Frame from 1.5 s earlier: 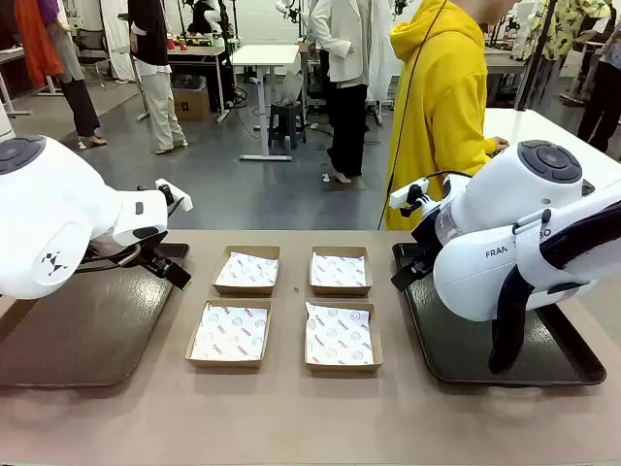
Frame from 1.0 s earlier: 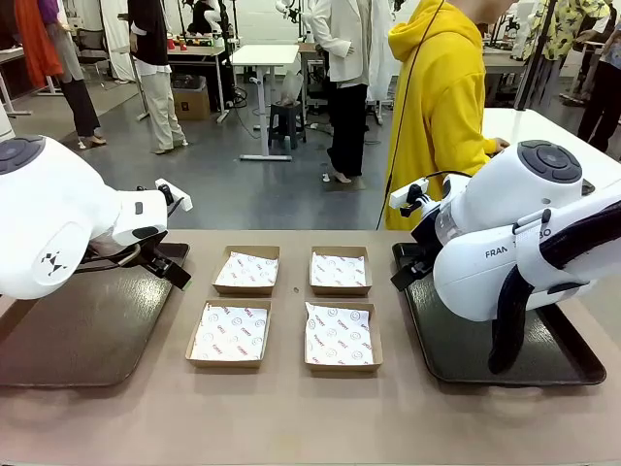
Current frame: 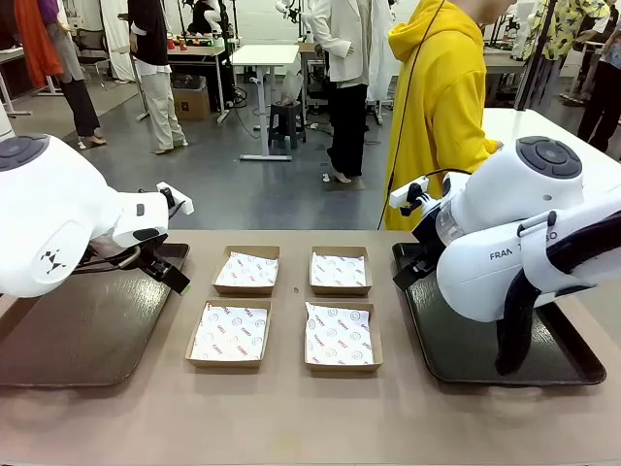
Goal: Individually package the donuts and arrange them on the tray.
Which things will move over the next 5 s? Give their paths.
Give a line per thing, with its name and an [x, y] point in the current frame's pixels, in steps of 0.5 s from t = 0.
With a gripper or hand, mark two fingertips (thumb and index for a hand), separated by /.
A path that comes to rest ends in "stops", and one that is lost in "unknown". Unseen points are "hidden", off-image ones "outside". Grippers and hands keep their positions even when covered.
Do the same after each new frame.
small black serving tray: hidden hidden hidden [482, 172] [443, 170] [365, 162] [333, 170] [314, 182] [300, 191] [294, 197] [287, 203]
yellow frosted donut: hidden hidden hidden [474, 151] [441, 152] [375, 148] [349, 155] [336, 166] [325, 174] [318, 179] [312, 183]
dark purple donut with white sprinkles: hidden hidden hidden [452, 158] [412, 154] [340, 146] [311, 153] [294, 163] [281, 171] [272, 176] [263, 181]
red frosted donut: hidden hidden hidden [482, 171] [433, 168] [346, 158] [310, 167] [286, 180] [270, 190] [263, 197] [256, 204]
chocolate donut with golden sprinkles: hidden hidden hidden [504, 161] [462, 163] [382, 160] [351, 170] [333, 183] [320, 193] [315, 198] [310, 204]
hand on the left: [502, 145]/[506, 150] outside outside [451, 176]/[443, 180] [401, 170]/[392, 173] [315, 156]/[309, 158] [277, 163]/[271, 164] [253, 175]/[246, 176] [234, 185]/[227, 186] [225, 192]/[217, 193] [217, 200]/[208, 201]
hand on the right: outside outside outside [501, 149]/[508, 152] [477, 159]/[484, 159] [410, 160]/[418, 161] [386, 171]/[394, 172] [375, 183]/[384, 185] [366, 193]/[376, 195] [362, 198]/[372, 199] [358, 202]/[368, 203]
robot's left gripper: [185, 289]/[154, 268] [146, 293]/[118, 264] [113, 282]/[83, 249] [128, 282]/[98, 257] [97, 233]/[87, 255] [40, 211]/[47, 256] [17, 221]/[18, 267] stops
robot's right gripper: [431, 263]/[398, 286] [453, 263]/[420, 295] [492, 270]/[457, 309] [479, 267]/[440, 287] [515, 245]/[498, 213] [543, 261]/[548, 216] [564, 271]/[572, 227] stops

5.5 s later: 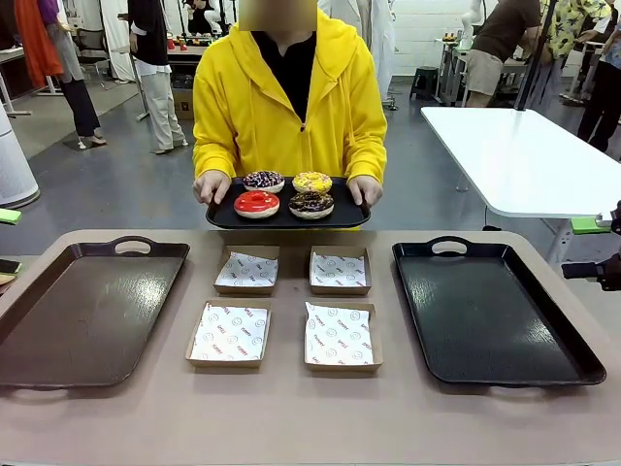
small black serving tray: [288, 203] [302, 194] [308, 185] [306, 182] [304, 180] [301, 179] stops
yellow frosted donut: [312, 183] [323, 175] [328, 168] [326, 165] [324, 163] [322, 163] stops
dark purple donut with white sprinkles: [263, 182] [278, 174] [284, 167] [283, 164] [281, 161] stops
red frosted donut: [256, 204] [272, 195] [279, 186] [278, 183] [276, 180] [273, 179] stops
chocolate donut with golden sprinkles: [310, 205] [323, 196] [328, 187] [326, 184] [324, 181] [321, 180] stops
hand on the left: [217, 201]/[208, 202] [233, 192]/[224, 192] [242, 182]/[235, 184] [242, 179]/[234, 181] [241, 178]/[233, 178] stops
hand on the right: [359, 203]/[369, 204] [369, 193]/[377, 195] [372, 185]/[380, 186] [368, 183]/[378, 184] [365, 181]/[375, 182] [364, 180]/[373, 181] [362, 180]/[372, 181] [363, 179]/[372, 180] outside outside outside
robot's right gripper: [565, 273]/[571, 229] [558, 269]/[562, 226] [474, 206]/[446, 169] [447, 238]/[404, 222] [428, 255]/[386, 244] [430, 256]/[387, 245] [430, 257]/[387, 246] [407, 259]/[366, 252] [381, 260]/[342, 256] stops

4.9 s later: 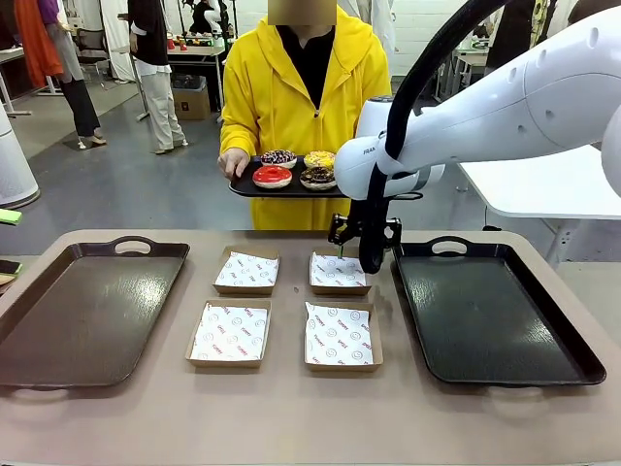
paper-lined cardboard box: [340, 270] [340, 270] [339, 270] [339, 271] [339, 271] [339, 271] [334, 246] [330, 222] [327, 206] stops
hand on the right: outside outside outside outside outside outside outside outside [322, 149]/[316, 142] [310, 150]/[298, 144] outside
robot's right gripper: [379, 261]/[341, 258] [380, 269]/[348, 267] [373, 272]/[355, 270] [366, 273]/[363, 273] [364, 273]/[364, 273] [364, 273]/[364, 273] [365, 255]/[364, 255] [360, 208]/[359, 208] [358, 203]/[357, 202] stops

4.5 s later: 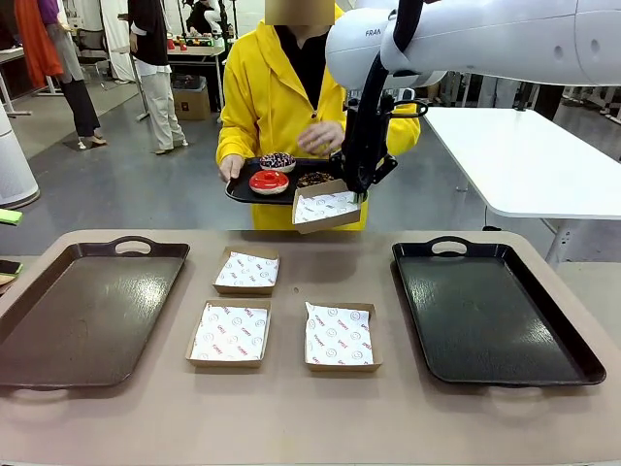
small black serving tray: [296, 182] [292, 184] [288, 187] [284, 190] [286, 194] [287, 197] [298, 189] [312, 177] [312, 175] [300, 174] [301, 173]
yellow frosted donut: hidden hidden hidden [320, 207] [340, 205] [361, 203] [417, 221] [455, 242] stops
dark purple donut with white sprinkles: [278, 162] [274, 165] [270, 169] [267, 172] [266, 174] [264, 177] [275, 169] [290, 159] [288, 157] [277, 156] [277, 156]
red frosted donut: [269, 183] [265, 185] [262, 188] [258, 191] [258, 195] [258, 198] [270, 188] [284, 176] [285, 174] [273, 171] [273, 171]
chocolate donut with golden sprinkles: [316, 184] [313, 187] [310, 190] [307, 192] [308, 195] [308, 198] [319, 190] [332, 177] [332, 175] [319, 173] [320, 172]
paper-lined cardboard box: [327, 206] [327, 206] [326, 207] [326, 208] [347, 205] [367, 202] [425, 220] [466, 241] stops
hand on the left: [234, 176]/[227, 180] [230, 179]/[223, 183] [226, 183]/[219, 187] [222, 186]/[215, 190] [221, 189]/[214, 194] [220, 193]/[212, 197] [232, 183]/[225, 189] [248, 171]/[242, 178] [247, 169]/[241, 176] [236, 167]/[229, 174] [236, 167]/[230, 174]
hand on the right: [310, 150]/[298, 144] outside outside outside outside [349, 185]/[359, 188] [361, 182]/[370, 184] [376, 175]/[383, 179] [374, 173]/[382, 176] [361, 171]/[370, 175] [360, 169]/[370, 174]
robot's left gripper: [19, 223]/[19, 269] [19, 223]/[19, 269] [19, 223]/[19, 269] [19, 223]/[19, 269] [19, 223]/[19, 269] [38, 204]/[28, 243] [123, 177]/[89, 203] [184, 198]/[140, 209] [217, 224]/[175, 230] [234, 239]/[195, 243] [237, 248]/[199, 252]
robot's right gripper: [358, 202]/[357, 202] [358, 202]/[357, 202] [358, 202]/[357, 202] [358, 202]/[357, 202] [358, 202]/[357, 202] [391, 194]/[390, 194] [477, 216]/[476, 216] [496, 236]/[495, 236] stops

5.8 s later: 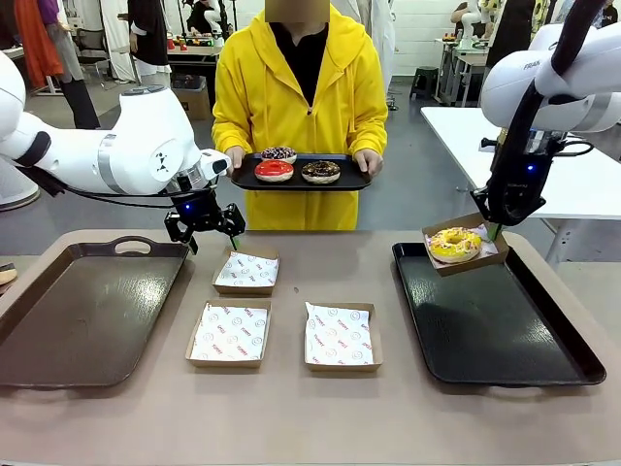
yellow frosted donut: [454, 245] [456, 255] [457, 260] stops
paper-lined cardboard box: [465, 244] [465, 253] [465, 259] [466, 263] [466, 264] [463, 261] [464, 266] stops
paper-lined cardboard box: [247, 270] [247, 270] [247, 270] [247, 270] [247, 270] [247, 270] [247, 270] [248, 271] [249, 271] [249, 262] [251, 220]
hand on the right: [364, 170]/[372, 174] [365, 169]/[373, 174] [364, 169]/[372, 174] [363, 170]/[370, 174] [361, 170]/[369, 175] [361, 170]/[369, 175] [360, 171]/[368, 176] [361, 170]/[369, 175] [362, 171]/[369, 175] [358, 170]/[369, 176] [338, 151]/[335, 146]
robot's left gripper: [236, 249]/[198, 253] [238, 256]/[200, 257] [243, 259]/[206, 260] [246, 260]/[209, 260] [246, 261]/[209, 261] [246, 261]/[209, 262] [231, 266]/[227, 266] [234, 267]/[220, 266] [227, 266]/[227, 266] [226, 256]/[225, 256] [224, 212]/[223, 212]
robot's right gripper: [494, 240]/[493, 240] [492, 250]/[491, 250] [492, 255]/[491, 255] [493, 263]/[492, 262] [491, 263]/[491, 263] [489, 259]/[488, 259] [494, 259]/[482, 258] [505, 258]/[472, 253] [509, 256]/[469, 249] [513, 254]/[472, 242] [580, 252]/[553, 219]

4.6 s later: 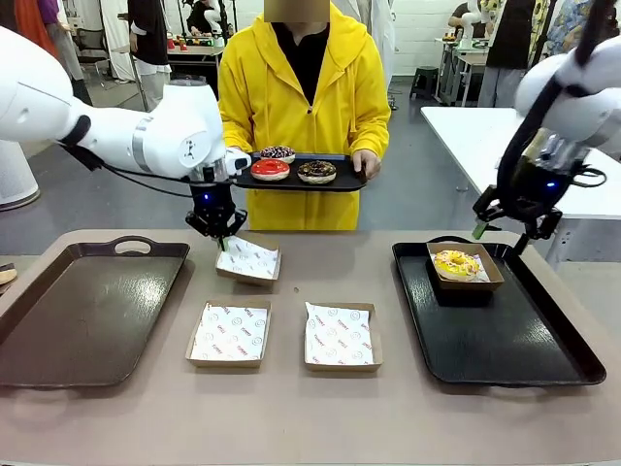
small black serving tray: [298, 173] [299, 173] [299, 173] [296, 176] [291, 176] [285, 176] [283, 180] [282, 183] [284, 185] [286, 184] [293, 181]
dark purple donut with white sprinkles: [278, 155] [278, 156] [278, 156] [276, 157] [262, 179] [249, 201] [253, 209] [257, 211] [257, 211] [229, 206] [171, 205]
red frosted donut: [270, 170] [272, 172] [272, 172] [270, 174] [264, 173] [257, 172] [255, 176] [255, 180] [257, 182] [259, 182] [265, 179]
chocolate donut with golden sprinkles: [316, 172] [318, 174] [318, 174] [315, 176] hidden hidden hidden [302, 184] [303, 185] [306, 183] [312, 180]
paper-lined cardboard box: [248, 259] [251, 211] [251, 206] [252, 206] [252, 207] [252, 208] [252, 208] [252, 208] [252, 208] [224, 203] [165, 202]
hand on the right: [357, 170]/[369, 177] [333, 147]/[327, 139] [281, 161]/[259, 156] [279, 162]/[259, 158] [261, 174]/[246, 184] [242, 187]/[234, 209] [305, 180]/[303, 203] [350, 177]/[356, 191] [345, 183]/[354, 186] [348, 182]/[357, 185] [355, 179]/[364, 183]
robot's left gripper: [225, 249]/[224, 249] [224, 207]/[224, 207] [223, 199]/[223, 199] [224, 199]/[224, 199] [224, 199]/[224, 199] [224, 199]/[224, 199] [224, 199]/[224, 199] [224, 199]/[224, 199] [224, 199]/[224, 199] [215, 197]/[214, 197] [136, 186]/[135, 186]
robot's right gripper: [518, 254]/[478, 240] [601, 249]/[580, 211] outside outside outside outside outside outside outside outside [582, 221]/[555, 188]

